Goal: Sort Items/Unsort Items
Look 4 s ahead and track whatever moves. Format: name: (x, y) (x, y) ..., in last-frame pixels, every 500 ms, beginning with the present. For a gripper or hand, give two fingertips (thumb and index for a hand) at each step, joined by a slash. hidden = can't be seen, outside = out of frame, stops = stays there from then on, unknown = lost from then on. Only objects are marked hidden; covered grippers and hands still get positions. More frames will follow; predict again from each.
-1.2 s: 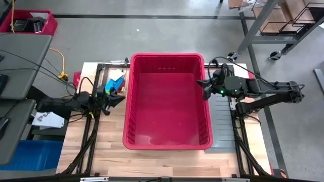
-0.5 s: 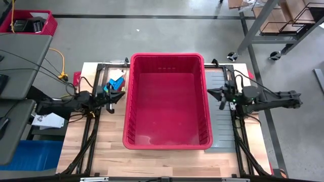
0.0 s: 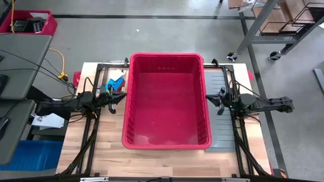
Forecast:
human hand: outside outside outside outside outside (0, 146)/(4, 138) (0, 124)/(5, 114) (0, 123)/(9, 119) (0, 124)/(9, 119)
robot's right gripper: (204, 98)/(204, 98) (209, 92)/(209, 92) (206, 96)/(206, 96) stops

